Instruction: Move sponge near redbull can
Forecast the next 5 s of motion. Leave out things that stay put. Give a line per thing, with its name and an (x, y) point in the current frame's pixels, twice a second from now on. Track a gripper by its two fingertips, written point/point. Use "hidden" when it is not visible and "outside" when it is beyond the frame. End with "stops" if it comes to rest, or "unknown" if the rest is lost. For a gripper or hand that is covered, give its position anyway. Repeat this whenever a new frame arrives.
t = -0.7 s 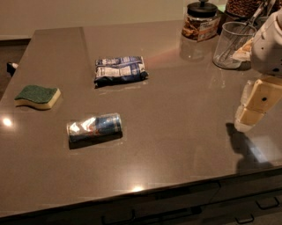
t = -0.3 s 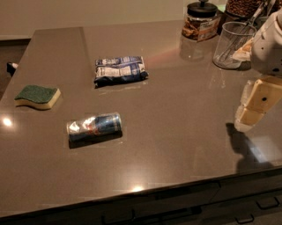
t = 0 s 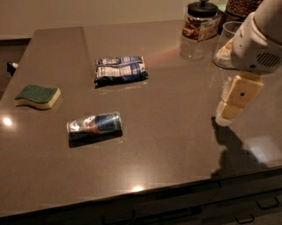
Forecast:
robot gripper: (222, 123)/(218, 54) (186, 116)/(187, 57) (159, 111)/(164, 59) (135, 107)/(146, 61) (123, 104)/(137, 61) (117, 103)/(132, 62) (102, 100)/(120, 61) (84, 96)/(104, 58) (70, 100)/(93, 61) (57, 108)/(79, 67) (47, 110)/(66, 74)

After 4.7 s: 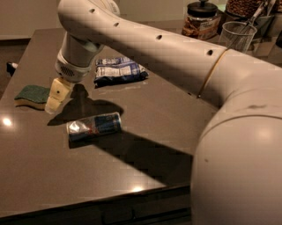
green and yellow sponge: (38, 97) (38, 96) (39, 96) (41, 95) (47, 92) (53, 90) (60, 89) (68, 88) (76, 91) (80, 95) (84, 98)
robot gripper: (50, 111)/(73, 70) (45, 109)/(62, 77) (40, 108)/(52, 83) (39, 106)/(48, 86) (46, 103)/(54, 84) (54, 100)/(60, 82) (60, 99)/(68, 81) (67, 98)/(76, 80) (73, 100)/(85, 83) (75, 103)/(88, 86) (77, 107)/(93, 87)

